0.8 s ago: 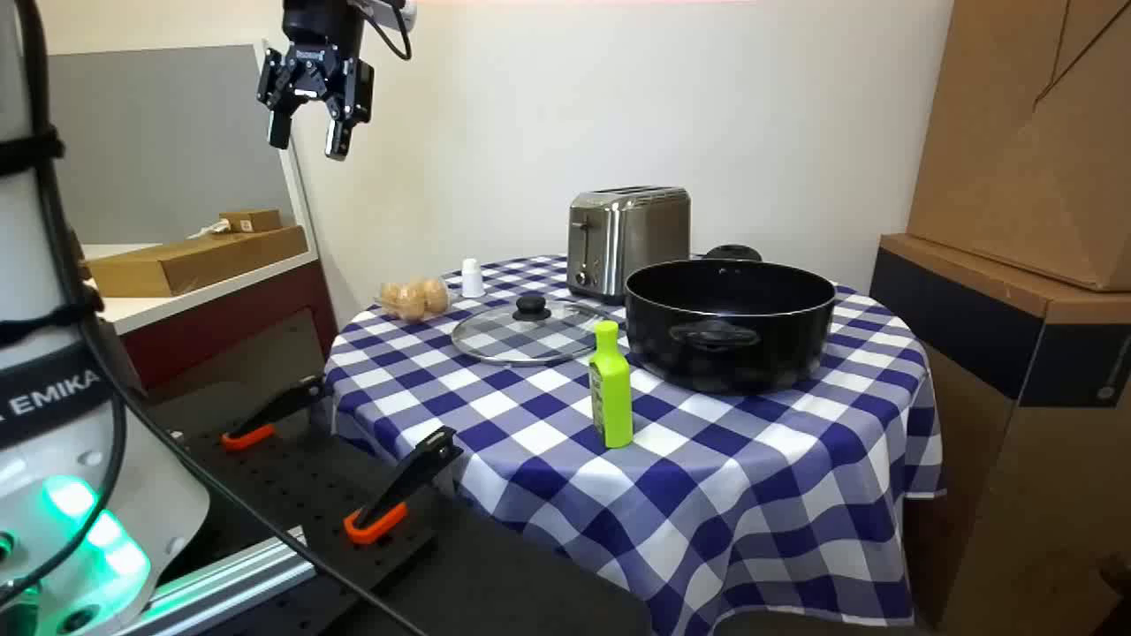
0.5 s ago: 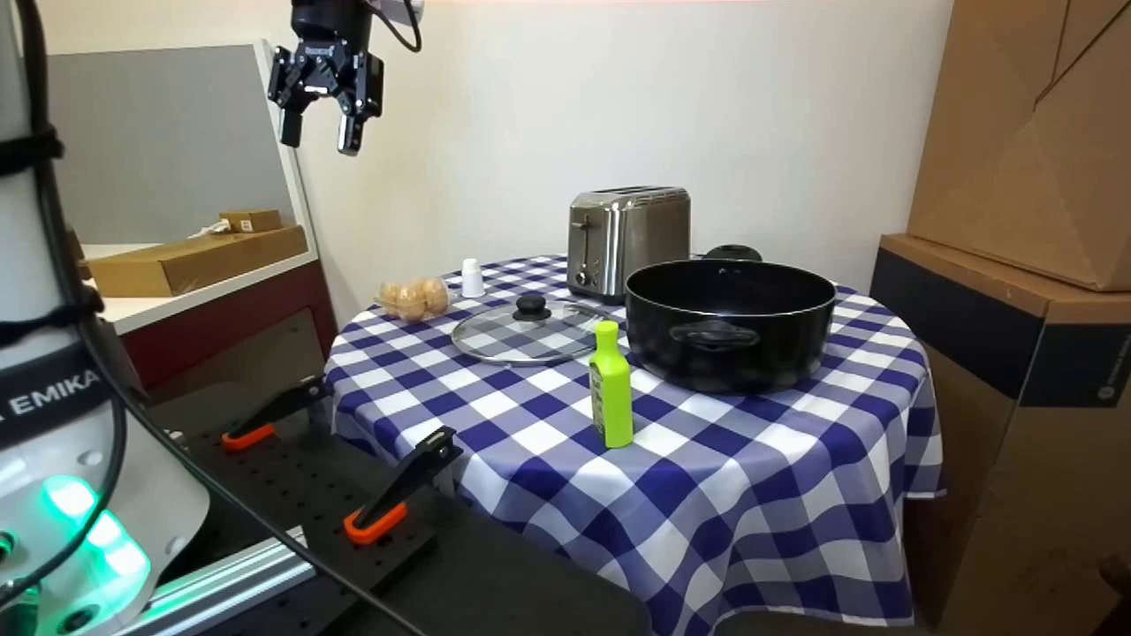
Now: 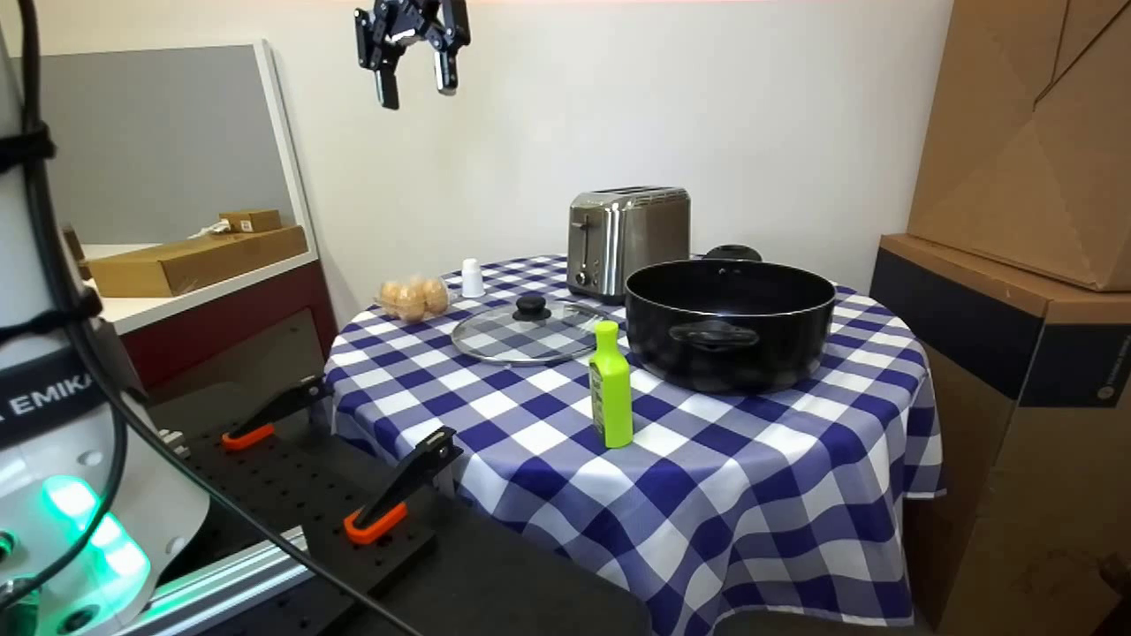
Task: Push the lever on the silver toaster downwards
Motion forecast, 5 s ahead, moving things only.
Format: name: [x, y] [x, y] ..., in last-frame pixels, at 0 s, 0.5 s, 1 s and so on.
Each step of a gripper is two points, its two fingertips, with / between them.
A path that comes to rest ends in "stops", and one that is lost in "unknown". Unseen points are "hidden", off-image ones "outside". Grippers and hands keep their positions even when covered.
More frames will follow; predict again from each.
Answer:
toaster lever: [580, 223] [580, 223] [580, 223] [580, 223] [580, 225] [580, 246] [580, 257] stops
gripper: [450, 96]/[397, 110] [526, 72]/[506, 83] [559, 138]/[558, 138] [586, 183]/[585, 183] [588, 213]/[587, 213] [575, 243]/[575, 243] [575, 259]/[574, 259] [574, 260]/[574, 260] [574, 259]/[574, 259] [550, 262]/[549, 262] [507, 248]/[507, 248]

